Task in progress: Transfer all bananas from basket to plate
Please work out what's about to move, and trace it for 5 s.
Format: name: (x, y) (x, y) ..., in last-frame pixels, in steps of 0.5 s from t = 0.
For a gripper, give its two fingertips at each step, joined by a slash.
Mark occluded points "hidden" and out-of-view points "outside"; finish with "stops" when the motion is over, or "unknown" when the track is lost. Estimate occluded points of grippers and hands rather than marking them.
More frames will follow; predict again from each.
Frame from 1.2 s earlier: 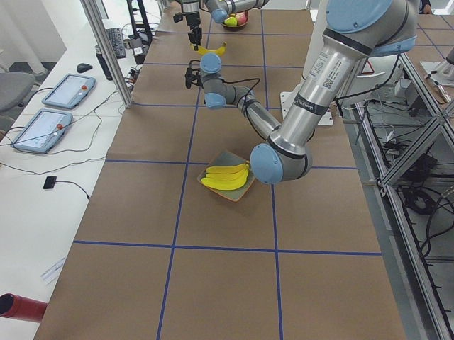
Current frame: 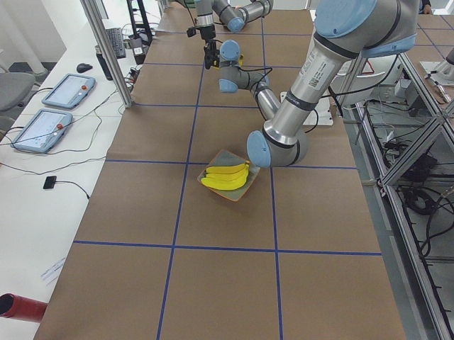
yellow banana: (226, 60) (226, 60) (226, 61) (226, 61) (226, 61) (226, 61) (223, 68) (217, 81) (211, 95) (211, 111) (216, 131)
robot's left gripper: (224, 76)/(225, 59) (225, 73)/(225, 56) (225, 75)/(225, 58) (227, 74)/(227, 59) (229, 75)/(229, 61) (229, 73)/(229, 65) (230, 74)/(229, 66) (226, 82)/(225, 74) (216, 99)/(215, 91) (219, 119)/(217, 110) (226, 139)/(223, 131)
robot's right gripper: (213, 66)/(215, 64) (213, 66)/(215, 64) (214, 65)/(216, 63) (214, 65)/(216, 63) (214, 64)/(216, 63) (214, 65)/(216, 62) (213, 63)/(217, 60) (212, 54)/(217, 52) (203, 35)/(208, 34) (201, 38)/(206, 34) (202, 39)/(205, 34)

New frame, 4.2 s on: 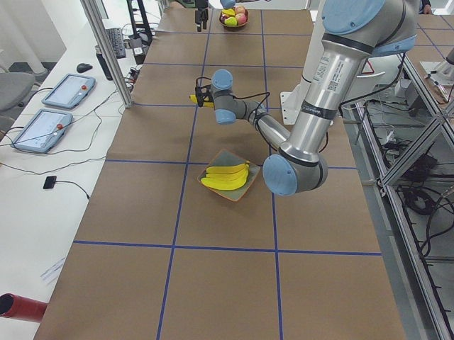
yellow banana: (208, 101) (213, 121) (218, 141) (221, 151) (223, 160) (224, 163) (224, 163) hidden hidden hidden (224, 163)
robot's left gripper: (216, 109)/(214, 101) (223, 129)/(220, 120) (228, 147)/(225, 139) (231, 159)/(229, 150) (231, 162)/(229, 153) (231, 165)/(227, 148) (216, 172)/(213, 153) (195, 201)/(199, 181) (180, 250)/(187, 224) (180, 270)/(188, 242) (185, 250)/(189, 224)
robot's right gripper: (201, 33)/(206, 31) (202, 39)/(205, 34) (202, 39)/(205, 34) (202, 39)/(205, 34) (202, 39)/(205, 34) (201, 39)/(204, 34) (201, 34)/(203, 28) (212, 23)/(211, 16) (218, 16)/(217, 9) (222, 10)/(223, 3) (226, 9)/(227, 3)

